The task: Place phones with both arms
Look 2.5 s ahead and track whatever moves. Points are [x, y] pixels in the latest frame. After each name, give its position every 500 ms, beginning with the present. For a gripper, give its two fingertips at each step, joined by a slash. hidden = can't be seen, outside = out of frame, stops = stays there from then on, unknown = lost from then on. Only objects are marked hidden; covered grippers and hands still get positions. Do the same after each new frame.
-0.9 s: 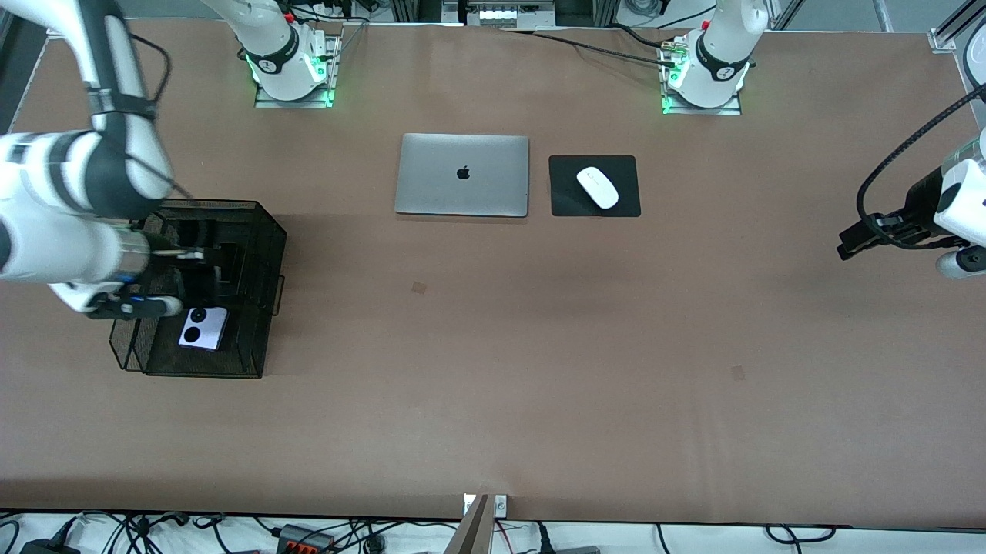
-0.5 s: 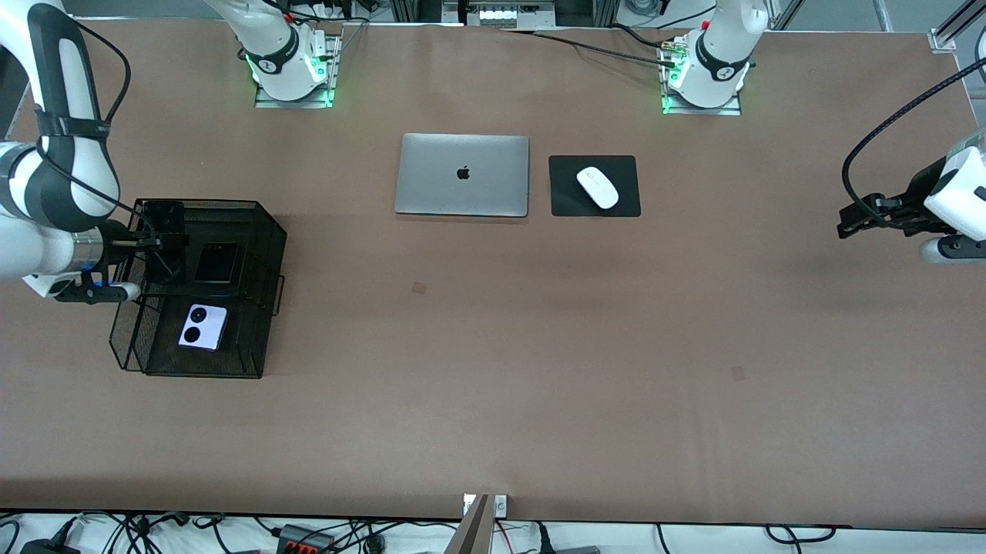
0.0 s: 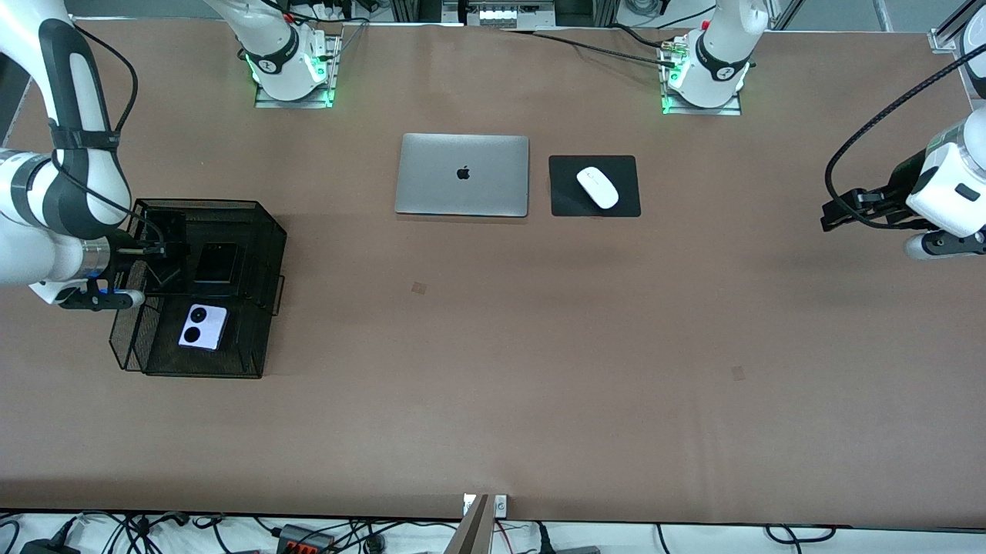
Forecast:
robot's left gripper: [825, 226]/[884, 220] [827, 222]/[886, 217] [831, 221]/[892, 216] [829, 220]/[888, 216] [834, 232]/[893, 227] [836, 256]/[894, 249]
robot's right gripper: [150, 249]/[185, 249] [145, 252]/[181, 253] [126, 260]/[171, 262] [73, 279]/[129, 280] [69, 279]/[127, 280] [76, 275]/[134, 274]

